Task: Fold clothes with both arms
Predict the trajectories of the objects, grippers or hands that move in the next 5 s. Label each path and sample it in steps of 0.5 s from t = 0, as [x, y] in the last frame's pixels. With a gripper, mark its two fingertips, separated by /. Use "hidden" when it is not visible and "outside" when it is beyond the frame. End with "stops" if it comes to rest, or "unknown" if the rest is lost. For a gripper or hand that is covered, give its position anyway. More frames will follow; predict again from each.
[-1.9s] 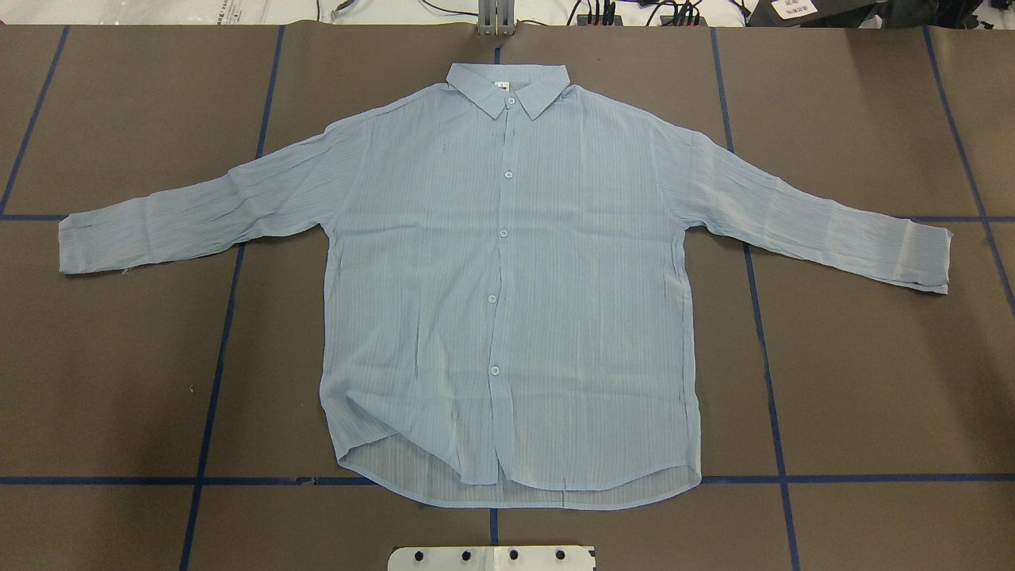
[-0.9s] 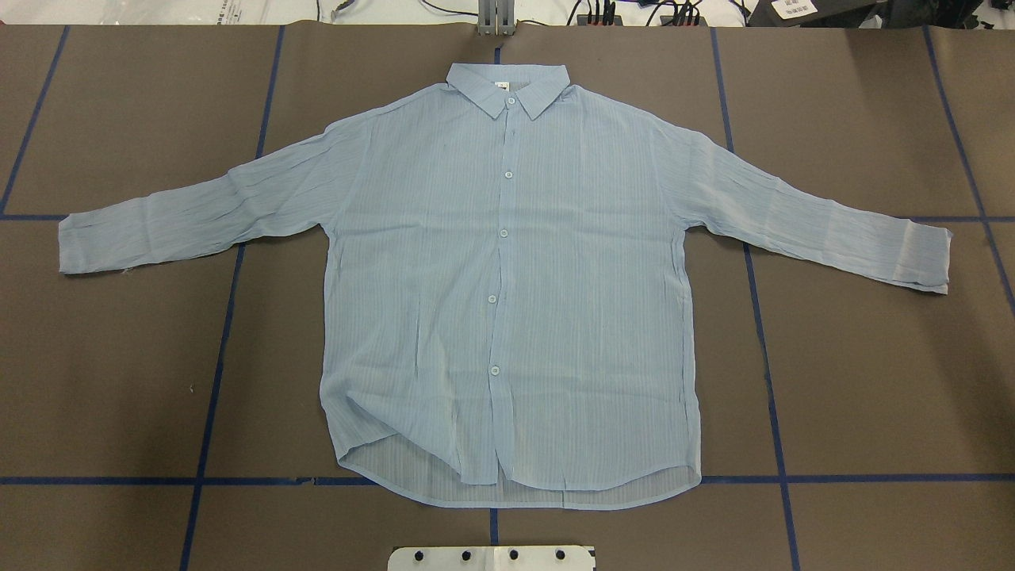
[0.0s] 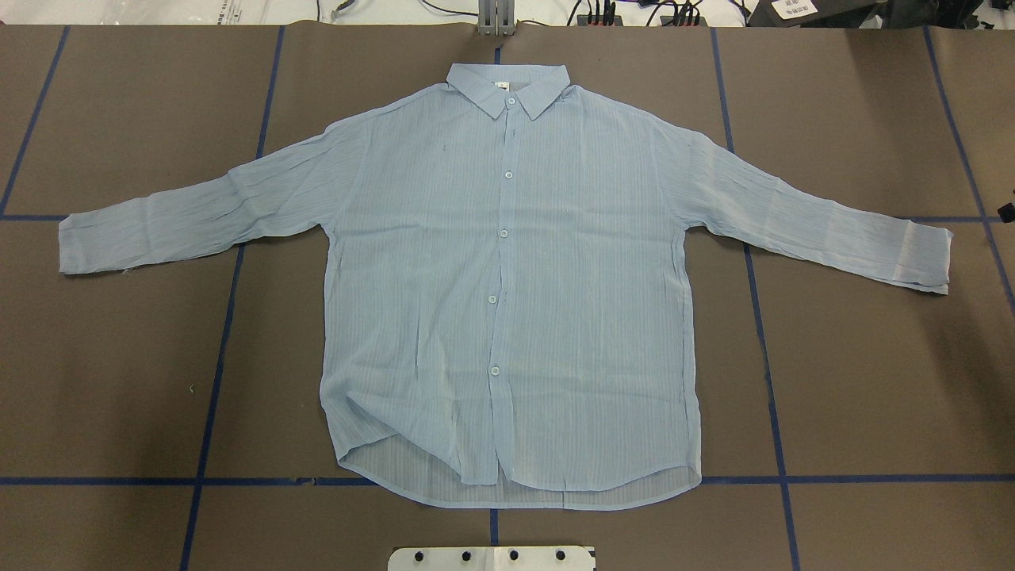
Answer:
light blue button-up shirt: [507, 284] [507, 284] [507, 284] [507, 284] [507, 284] [507, 284] [507, 284] [507, 284] [503, 284] [495, 284] [473, 285]
robot's right gripper: [1008, 218]/outside [945, 217]/[992, 211] [926, 215]/[973, 212] [928, 228]/[971, 225] [931, 234]/[970, 232] [928, 239]/[964, 237] [931, 236]/[947, 236] [930, 227]/[931, 227] [895, 208]/[896, 208] [713, 211]/[714, 211] [515, 169]/[516, 170]

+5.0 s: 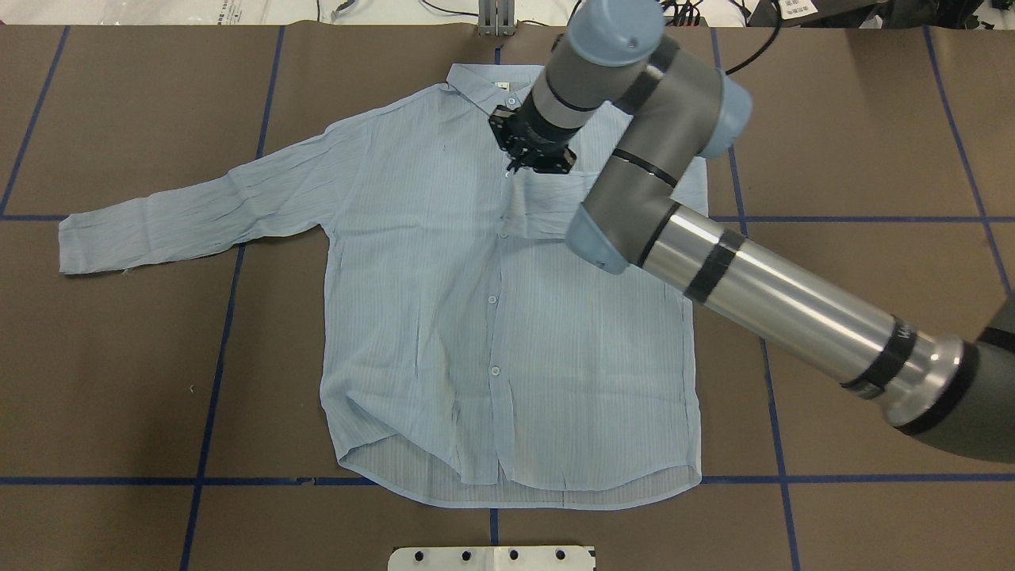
light blue button-up shirt: [473, 285] [470, 285] [469, 285] [469, 285] [469, 285] [469, 285] [469, 285] [469, 285] [471, 285] [480, 286] [497, 289]
robot's left gripper: outside outside outside outside/[35, 200] [42, 218]/[88, 224] [47, 225]/[90, 230] [51, 229]/[88, 234] [59, 230]/[87, 233] [88, 220]/[88, 220] [179, 196]/[180, 196] [388, 203]/[388, 202]
robot's right gripper: [515, 169]/[515, 170] [443, 174]/[444, 175] [412, 185]/[429, 196] [372, 169]/[424, 201] [416, 166]/[470, 199] [454, 164]/[508, 198] [465, 165]/[519, 199] [467, 165]/[521, 199] [474, 167]/[528, 201] [562, 177]/[617, 204] [667, 198]/[723, 214]

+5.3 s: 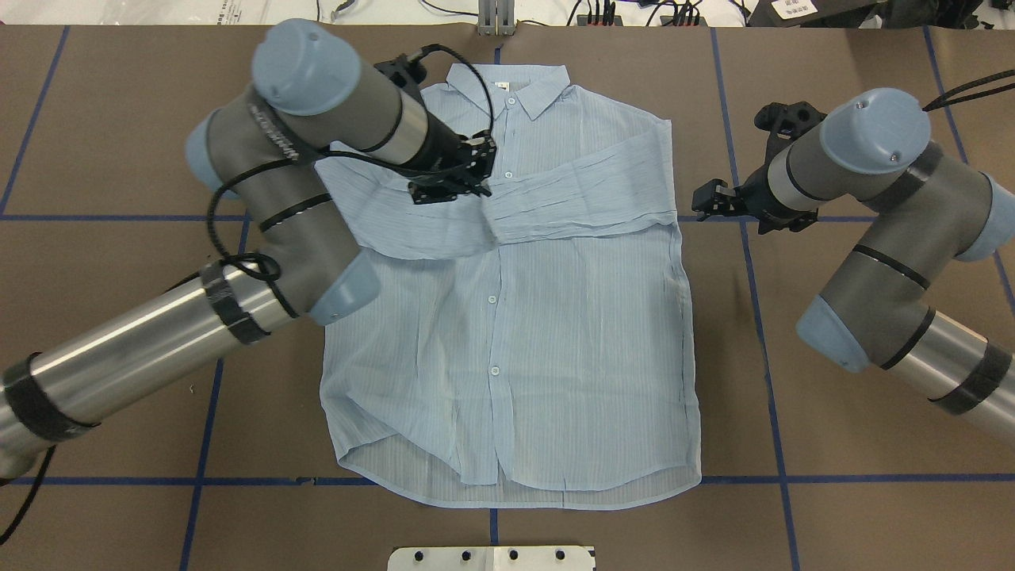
robot's left gripper: [486, 192]/[487, 192] [579, 206]/[580, 206] [598, 216]/[625, 198] [492, 262]/[548, 224] [440, 270]/[495, 232] [438, 268]/[492, 230] [434, 268]/[487, 230] [432, 268]/[486, 230] [428, 270]/[481, 233] [382, 333]/[434, 304] [316, 407]/[368, 386]
robot's right gripper: [702, 215]/[758, 227] [738, 229]/[796, 237] [733, 234]/[790, 244] [668, 318]/[724, 342] [651, 428]/[705, 458] [668, 455]/[716, 482] [678, 460]/[705, 475] [682, 462]/[699, 472] [690, 470]/[695, 473] [696, 474]/[696, 474] [700, 473]/[700, 473]

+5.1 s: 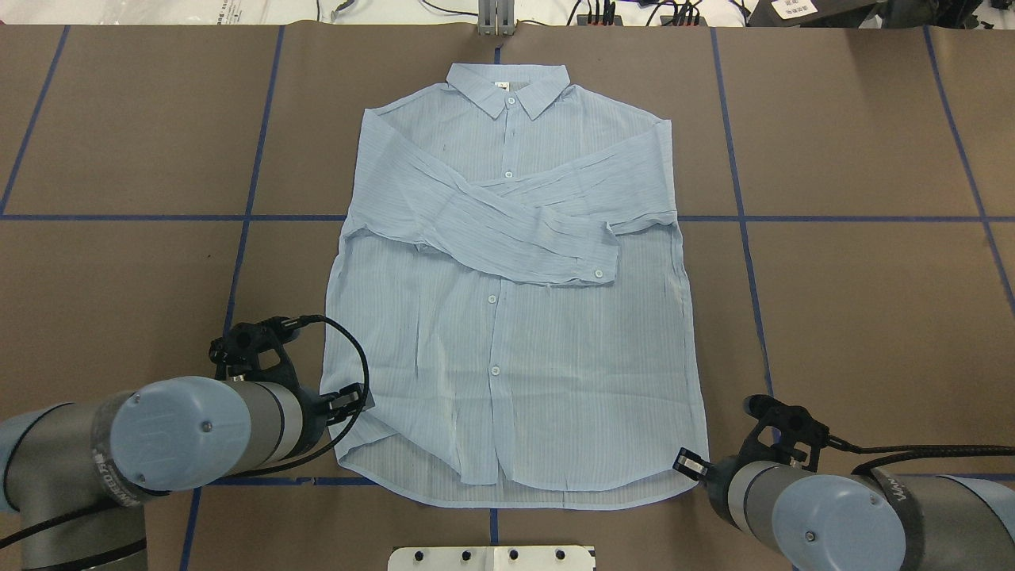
robot's left gripper: [310, 421]/[361, 402] [309, 450]/[358, 434] [323, 441]/[367, 428] [329, 430]/[371, 420] [339, 426]/[376, 417] [351, 419]/[352, 418] [350, 415]/[351, 415] [339, 422]/[360, 417] [337, 428]/[367, 421] [339, 435]/[369, 429] [339, 439]/[368, 433]

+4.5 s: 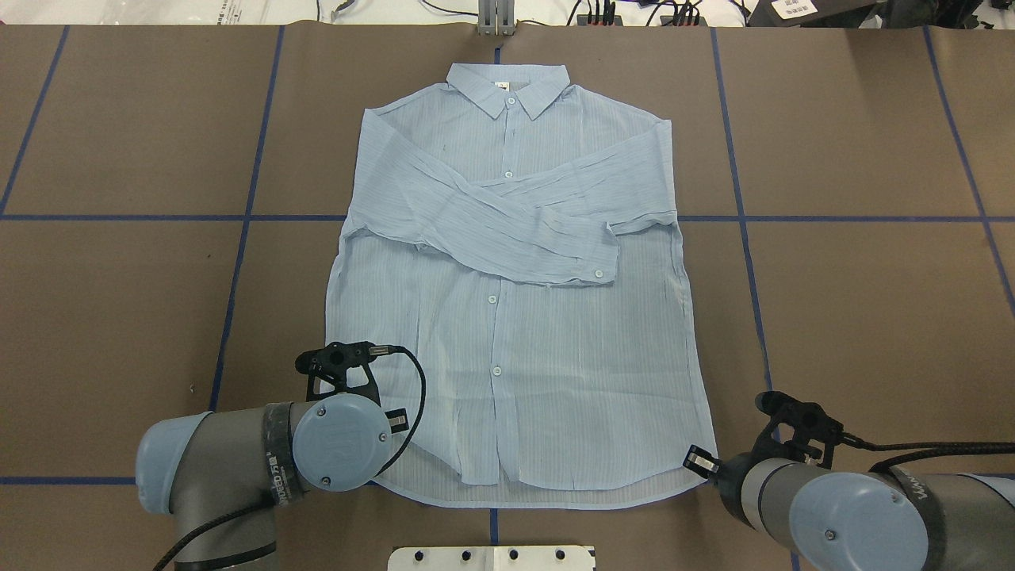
robot's left gripper: [339, 434]/[369, 428] [339, 438]/[369, 433] [339, 438]/[363, 434] [350, 431]/[350, 431] [334, 429]/[334, 429] [326, 443]/[326, 443] [311, 458]/[312, 458] [290, 470]/[329, 462] [297, 481]/[343, 472] [316, 482]/[357, 475] [320, 476]/[358, 471]
robot's right gripper: [711, 471]/[711, 471] [712, 470]/[712, 471] [714, 470]/[714, 470] [716, 469]/[717, 469] [729, 470]/[730, 471] [732, 481]/[733, 481] stops

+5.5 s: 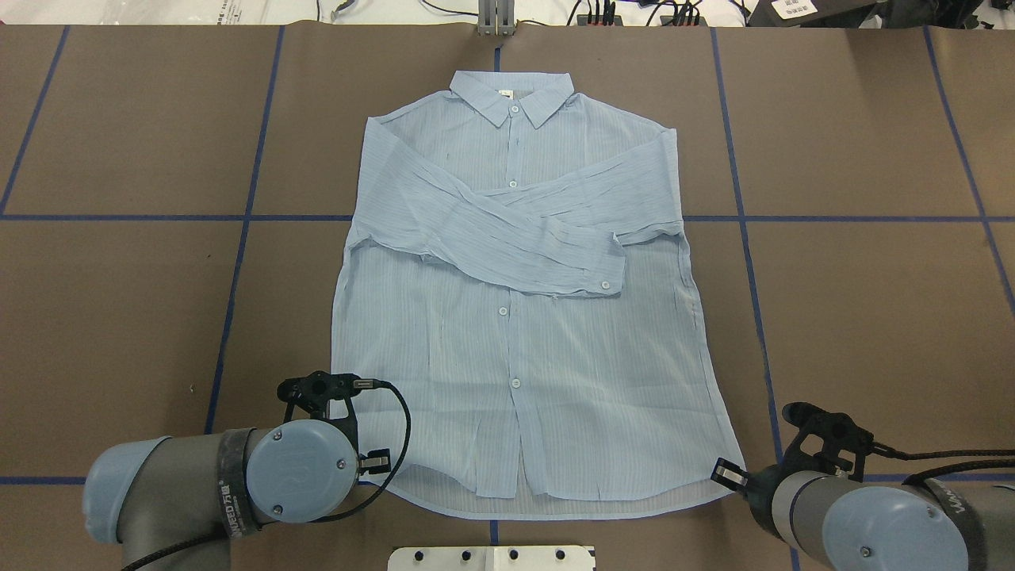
robot's left gripper: [319, 469]/[357, 464] [325, 467]/[361, 463] [342, 463]/[345, 463] [344, 459]/[344, 459] [344, 457]/[369, 453] [340, 458]/[367, 453] [334, 467]/[360, 462] [335, 471]/[359, 466] [338, 469]/[356, 466] [347, 466]/[347, 466] [327, 478]/[327, 478]

